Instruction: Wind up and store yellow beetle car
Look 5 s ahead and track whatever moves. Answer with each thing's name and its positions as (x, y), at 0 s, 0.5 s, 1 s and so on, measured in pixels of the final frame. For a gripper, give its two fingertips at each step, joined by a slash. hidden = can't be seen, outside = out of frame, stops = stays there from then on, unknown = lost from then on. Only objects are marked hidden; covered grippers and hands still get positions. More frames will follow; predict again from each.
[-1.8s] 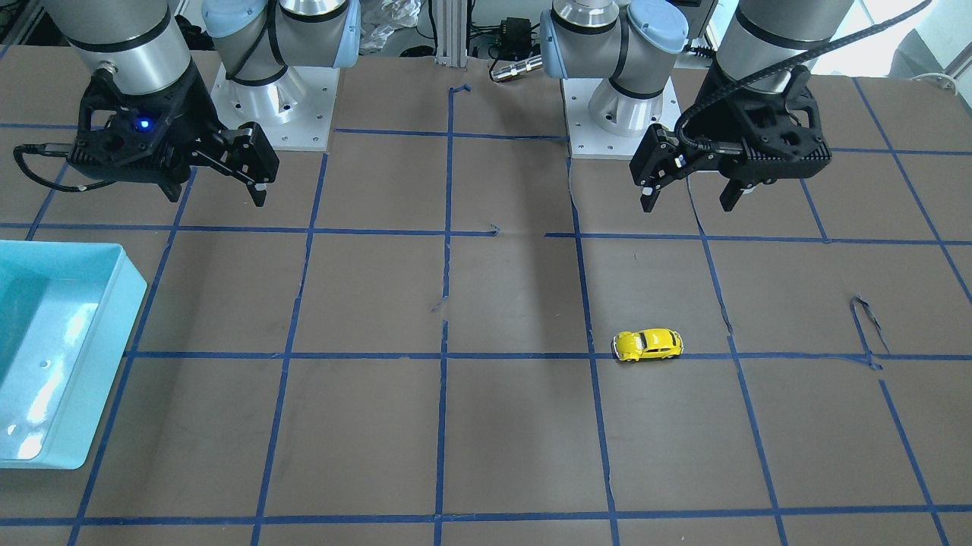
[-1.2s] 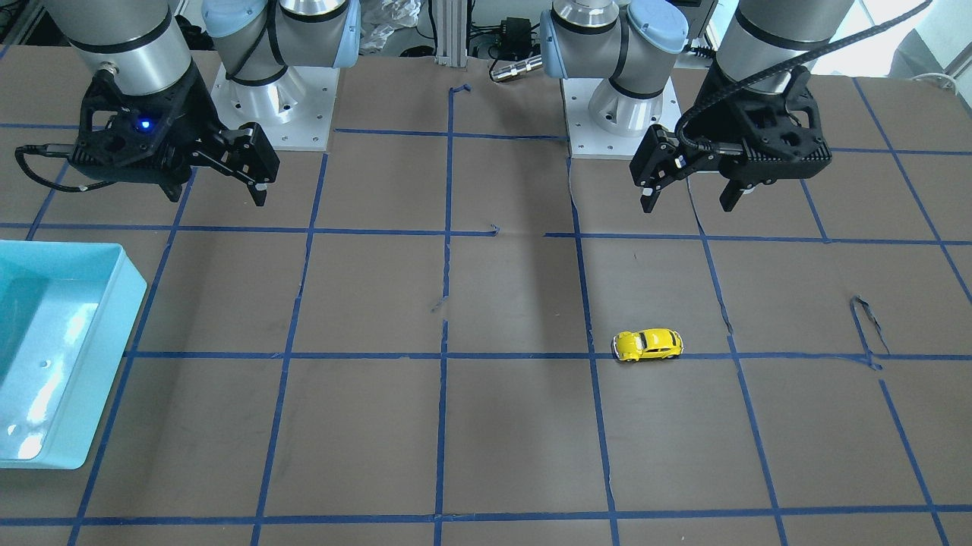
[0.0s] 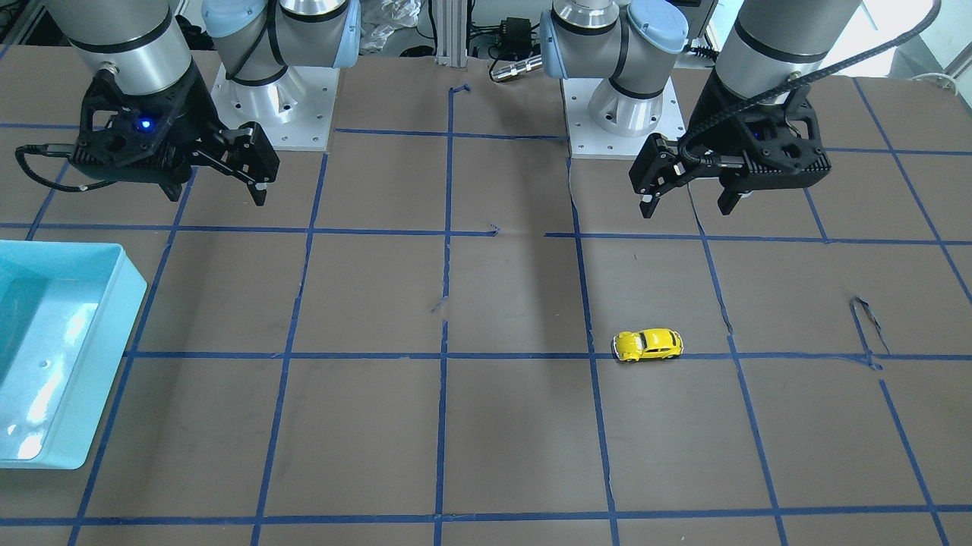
robot's left gripper: (717, 210)/(646, 213) (717, 211)/(646, 212) (718, 212)/(646, 213) (717, 213)/(645, 213) (717, 213)/(645, 213) (718, 239)/(649, 221) (698, 283)/(647, 240) (693, 332)/(664, 283) (673, 348)/(656, 304) (682, 352)/(669, 310) (673, 355)/(663, 314)
robot's right gripper: (260, 199)/(182, 196) (259, 199)/(182, 196) (258, 199)/(180, 195) (259, 199)/(181, 196) (258, 200)/(180, 196) (257, 200)/(179, 196) (256, 200)/(178, 196) (257, 200)/(179, 196) (262, 198)/(184, 196) (277, 185)/(201, 191) (274, 183)/(198, 188)

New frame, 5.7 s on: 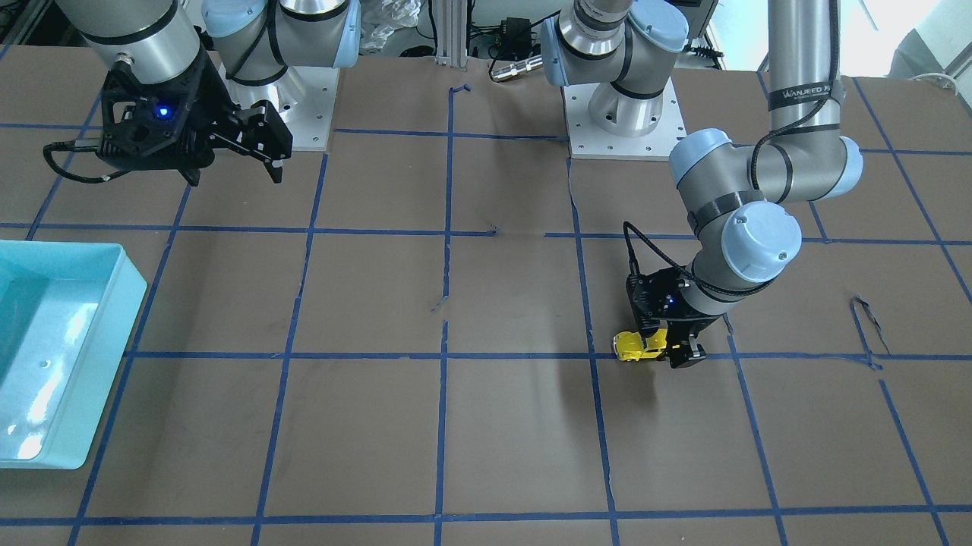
yellow beetle toy car: (649, 346) (649, 346) (649, 346) (649, 347) (651, 347) (659, 347) (678, 346) (697, 345) (716, 344) (678, 347) (638, 349)
robot's left gripper: (661, 357)/(648, 316) (657, 362)/(645, 321) (655, 360)/(647, 328) (654, 356)/(649, 333) (658, 356)/(652, 333) (667, 356)/(661, 333) (689, 356)/(683, 333) (710, 355)/(703, 332) (725, 353)/(718, 330) (732, 353)/(725, 330) (742, 364)/(726, 319)

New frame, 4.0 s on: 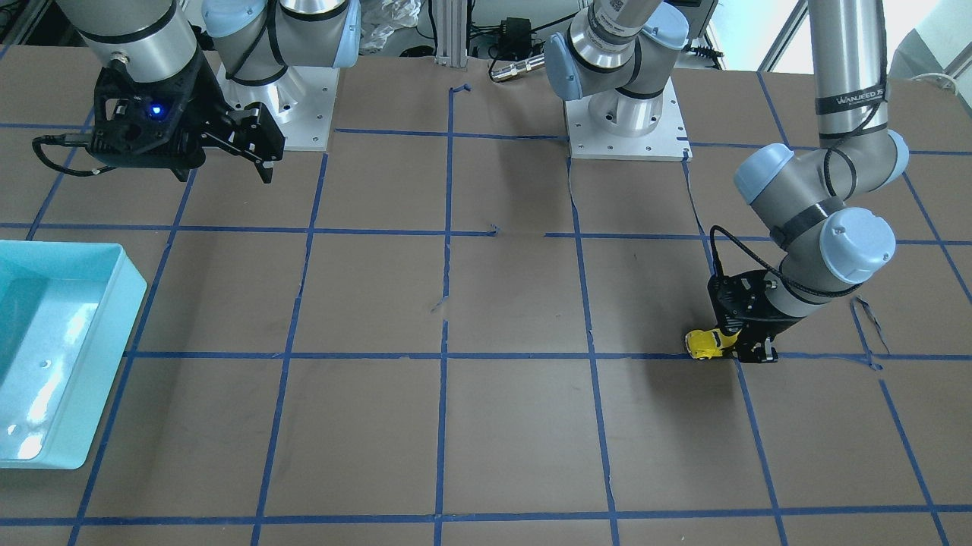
yellow beetle toy car: (717, 344) (677, 347) (636, 349) (513, 358) (332, 372) (190, 384) (152, 387) stops
robot's left gripper: (726, 353)/(719, 330) (732, 353)/(725, 330) (742, 364)/(726, 319) (744, 366)/(726, 318) (722, 362)/(690, 317) (682, 326)/(628, 290) (667, 272)/(598, 259) (677, 227)/(605, 226) (693, 210)/(621, 213) (714, 210)/(641, 214) (724, 210)/(651, 215)
robot's right gripper: (266, 177)/(190, 176) (266, 177)/(190, 176) (266, 177)/(190, 176) (266, 177)/(190, 176) (266, 178)/(190, 177) (256, 188)/(178, 187) (244, 240)/(164, 255) (208, 279)/(144, 324) (160, 315)/(115, 371) (164, 341)/(133, 397) (171, 349)/(143, 404)

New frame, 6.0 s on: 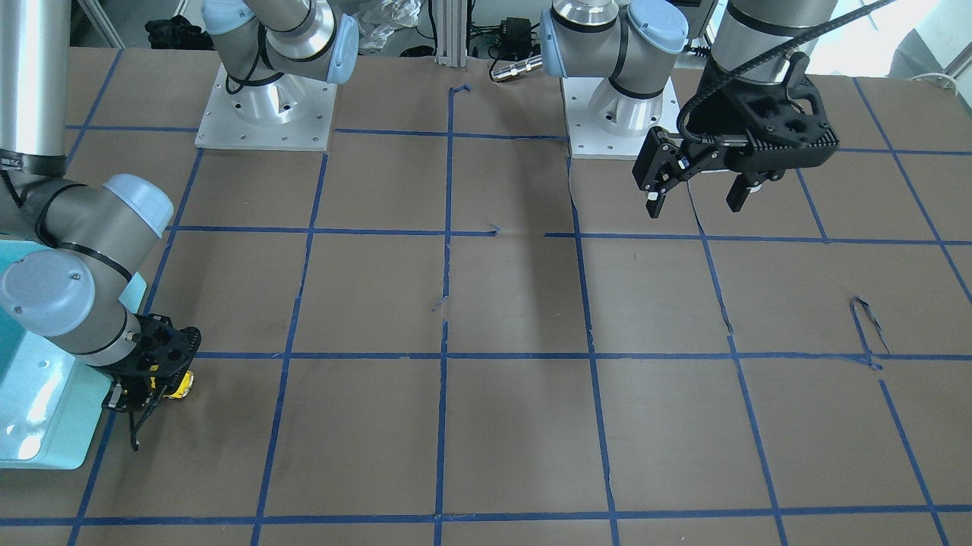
yellow beetle toy car: (155, 385) (118, 371) (81, 357) (34, 339) (7, 332) (25, 347) (42, 363) stops
robot's right gripper: (173, 363)/(155, 399) (176, 367)/(161, 396) (132, 346)/(115, 380) (3, 319)/outside (3, 317)/outside (39, 331)/(22, 360) (52, 339)/(35, 369) (22, 306)/outside (54, 252)/outside (187, 244)/(104, 250) (213, 220)/(135, 213)

